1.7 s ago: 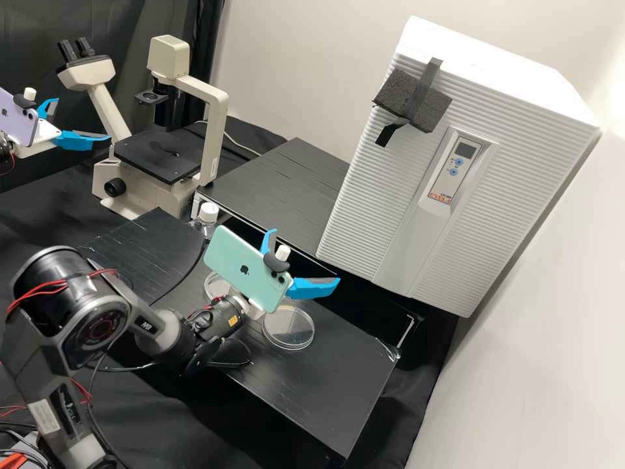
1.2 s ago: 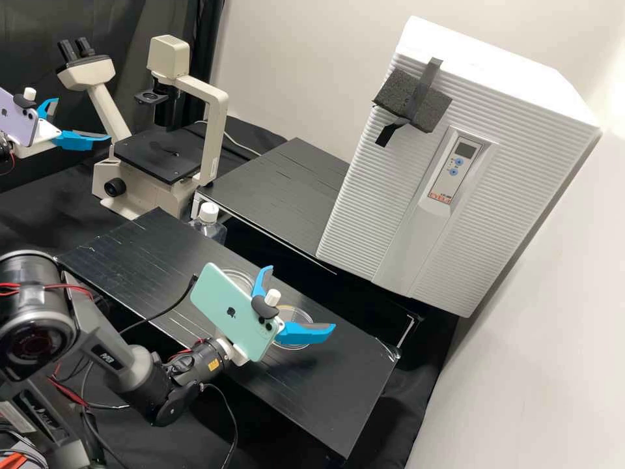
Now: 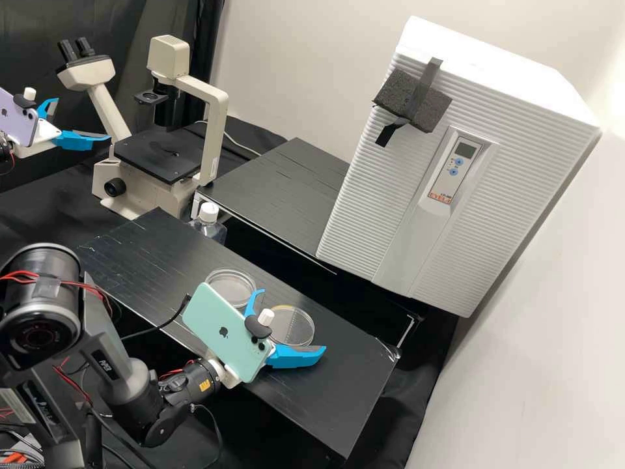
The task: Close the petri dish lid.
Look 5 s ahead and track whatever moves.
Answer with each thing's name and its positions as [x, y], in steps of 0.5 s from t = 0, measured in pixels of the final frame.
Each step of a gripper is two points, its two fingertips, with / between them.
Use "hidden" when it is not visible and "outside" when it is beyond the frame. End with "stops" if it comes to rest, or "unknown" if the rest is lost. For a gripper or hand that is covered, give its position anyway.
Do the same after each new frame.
clear petri dish lid: [288, 326] [288, 326] [288, 326] [288, 326] [288, 326] [288, 325] [283, 320] [259, 298] [234, 276] [217, 261] [226, 269]
robot's right gripper: [318, 356]/[259, 298] [317, 350]/[254, 297] [316, 357]/[254, 303] [307, 344]/[264, 307] [307, 344]/[264, 308] [307, 345]/[265, 308] [307, 345]/[265, 308] [312, 340]/[270, 298] [276, 290]/[225, 260] [244, 266]/[190, 241] [251, 278]/[204, 251]

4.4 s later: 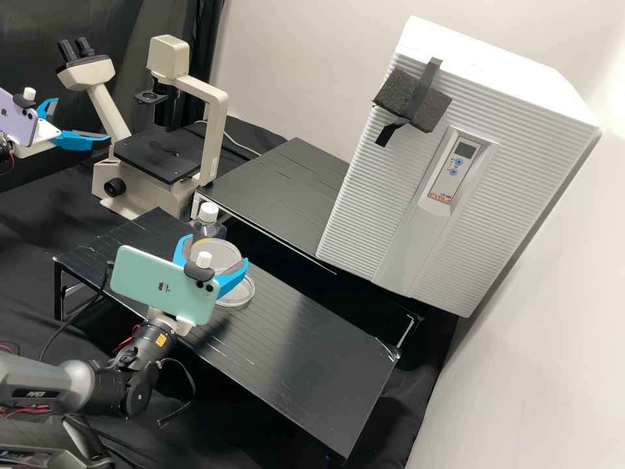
clear petri dish lid: [215, 259] [224, 267] [234, 275] [236, 278] [234, 276] [232, 275] [234, 272] [236, 273] [241, 280] [239, 280] [234, 278]
robot's right gripper: [243, 269]/[189, 245] [247, 276]/[198, 250] [259, 285]/[213, 255] [264, 288]/[219, 259] [262, 285]/[215, 257] [259, 283]/[211, 256] [268, 289]/[220, 262] [255, 276]/[203, 251] [264, 290]/[216, 263] [269, 292]/[221, 265] [257, 283]/[206, 258]

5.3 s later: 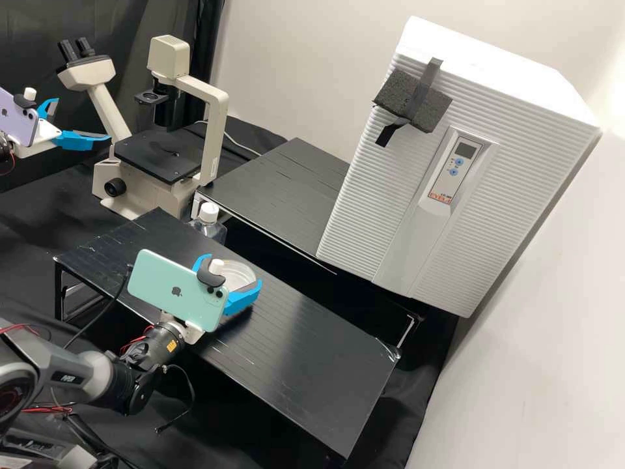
clear petri dish lid: [231, 279] [236, 281] [238, 281] [237, 281] [240, 280] [243, 279] [243, 282] stops
robot's right gripper: [257, 288]/[208, 261] [272, 299]/[202, 260] [273, 301]/[202, 262] [271, 300]/[201, 261] [284, 307]/[214, 260] [290, 321]/[226, 270] [286, 314]/[218, 267] [270, 299]/[197, 256] [273, 302]/[203, 257] [276, 305]/[207, 259] [287, 319]/[222, 268]

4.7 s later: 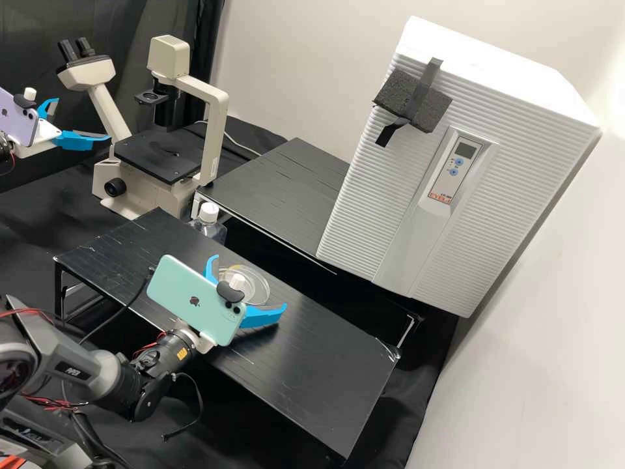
clear petri dish lid: [244, 285] [246, 286] [248, 287] [251, 288] [253, 289] [247, 285] [232, 275] [244, 279] [244, 279] [241, 279] [239, 278]
robot's right gripper: [281, 309]/[214, 262] [287, 320]/[222, 271] [281, 309]/[236, 275] [279, 308]/[234, 275] [278, 308]/[233, 275] [278, 305]/[230, 271] [255, 287]/[204, 259] [270, 295]/[223, 263] [270, 297]/[223, 265] [270, 300]/[223, 269] [266, 293]/[217, 263]

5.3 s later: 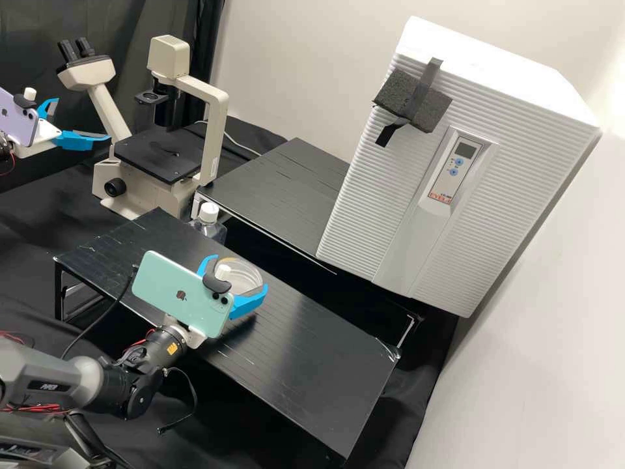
robot's right gripper: [263, 293]/[214, 263] [266, 296]/[218, 266] [266, 294]/[218, 263] [261, 294]/[213, 264] [272, 307]/[204, 263] [274, 306]/[205, 263] [275, 313]/[208, 267] [271, 308]/[201, 265] [266, 309]/[198, 269] [262, 300]/[216, 272] [265, 302]/[219, 273]

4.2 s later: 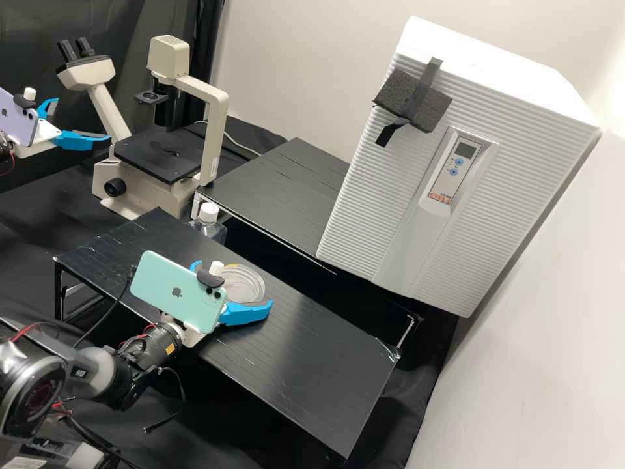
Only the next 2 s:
robot's right gripper: [267, 307]/[200, 267] [264, 301]/[218, 273] [266, 303]/[221, 274] [269, 305]/[217, 271] [272, 308]/[206, 263]

